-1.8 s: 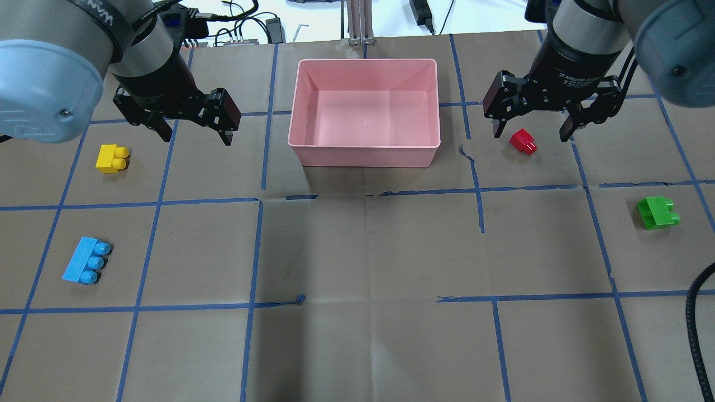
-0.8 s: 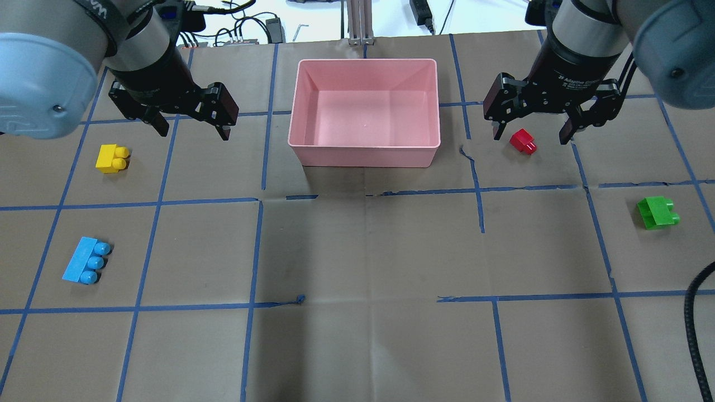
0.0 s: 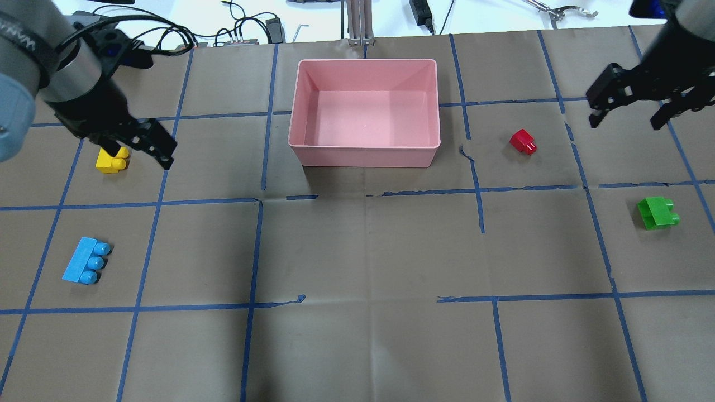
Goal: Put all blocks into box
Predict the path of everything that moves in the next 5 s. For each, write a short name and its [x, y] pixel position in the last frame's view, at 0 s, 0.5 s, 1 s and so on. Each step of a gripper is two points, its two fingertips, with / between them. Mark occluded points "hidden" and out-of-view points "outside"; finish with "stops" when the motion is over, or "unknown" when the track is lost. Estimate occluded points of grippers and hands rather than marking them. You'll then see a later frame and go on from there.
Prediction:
blue block: [87, 260] [87, 260] [87, 260] [87, 260] [87, 260] [87, 260] [87, 260] [87, 260] [85, 257] [105, 218] [181, 153]
green block: [658, 212] [658, 212] [658, 212] [658, 212] [658, 212] [658, 212] [660, 212] [666, 207] [686, 186] [682, 138] [633, 107]
robot's left gripper: [120, 152]/[169, 164] [56, 184]/[95, 199] [29, 208]/[63, 224] [55, 230]/[85, 243] [69, 243]/[100, 256] [71, 246]/[104, 255] [75, 248]/[109, 254] [83, 251]/[107, 255] [82, 249]/[104, 252] [97, 207]/[121, 211] [173, 140]/[198, 145]
robot's right gripper: [593, 124]/[650, 126] [673, 132]/outside [666, 158]/[714, 155] [650, 187]/[695, 187] [639, 204]/[680, 204] [639, 213]/[681, 212] [642, 219]/[676, 218] [647, 217]/[675, 216] [665, 192]/[695, 190] [660, 144]/[694, 143] [610, 114]/[645, 114]

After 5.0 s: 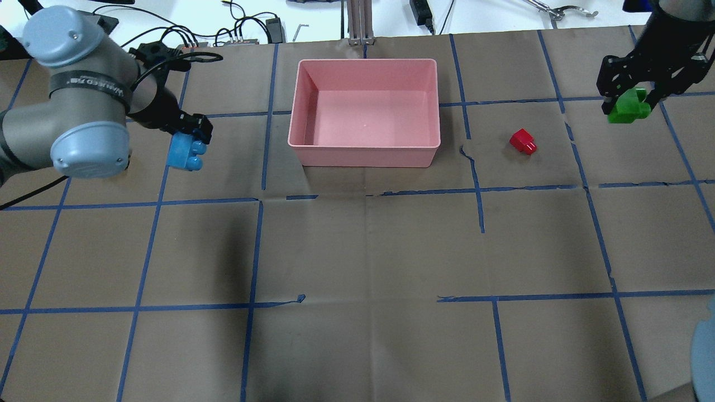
blue block: [188, 147] [275, 113] [341, 89] [351, 108] [352, 120] stops
green block: [629, 105] [596, 102] [573, 99] [571, 99] [554, 95] [494, 87] [421, 86] [391, 109] [385, 121] stops
robot's left gripper: [182, 135]/[208, 140] [290, 90]/[315, 97] [334, 76]/[359, 83] [339, 73]/[366, 81] [317, 82]/[354, 94] [217, 105]/[255, 116] [119, 141]/[158, 142] [87, 161]/[124, 156] [83, 160]/[119, 155] [88, 161]/[123, 157] [92, 163]/[126, 158]
robot's right gripper: [605, 113]/[640, 113] [564, 107]/[600, 107] [550, 106]/[584, 107] [548, 106]/[582, 107] [539, 102]/[571, 104] [477, 92]/[508, 94] [404, 90]/[432, 91] [367, 105]/[402, 108] [367, 90]/[407, 94] [414, 65]/[459, 68] [486, 68]/[529, 60]

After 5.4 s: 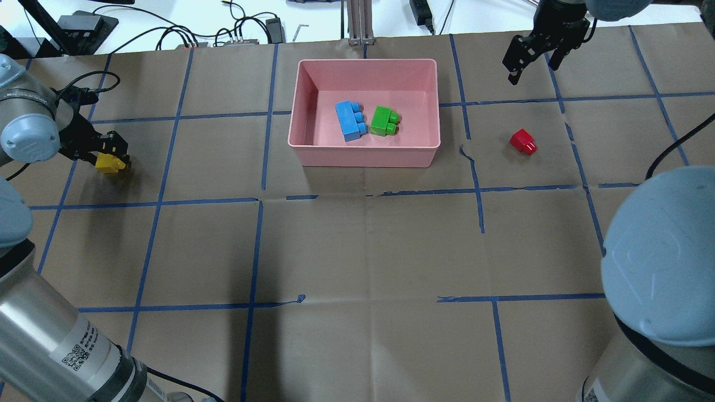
yellow block: [111, 160] [109, 157] [130, 127] [203, 93] [303, 81] [346, 80] [359, 106] [371, 101] stops
red block: [523, 142] [523, 142] [523, 142] [523, 142] [523, 142] [524, 142] [525, 142] [530, 123] [491, 112] [450, 102] [408, 91]
robot's left gripper: [98, 163]/[126, 160] [102, 163]/[124, 160] [116, 134]/[139, 131] [198, 94]/[222, 84] [301, 79]/[324, 66] [343, 92]/[366, 79] [337, 88]/[364, 74] [280, 73]/[316, 58] [182, 75]/[226, 72] [154, 112]/[206, 112] [149, 149]/[204, 154]
robot's right gripper: [512, 83]/[549, 70] [517, 122]/[547, 104] [511, 151]/[539, 133] [515, 154]/[540, 139] [519, 154]/[540, 141] [521, 152]/[536, 144] [523, 151]/[534, 144] [528, 133]/[539, 127] [523, 82]/[538, 79] [446, 68]/[462, 69] [395, 97]/[410, 98]

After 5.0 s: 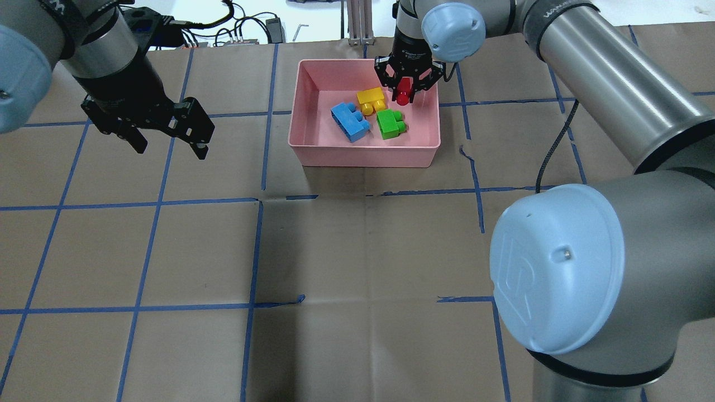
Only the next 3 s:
red block: [404, 90] [421, 117] stops
robot's right gripper: [394, 98]/[410, 100] [385, 98]/[418, 100] [389, 83]/[429, 87] [436, 66]/[484, 67] [475, 100]/[530, 100] [491, 114]/[551, 113] [493, 113]/[553, 112]

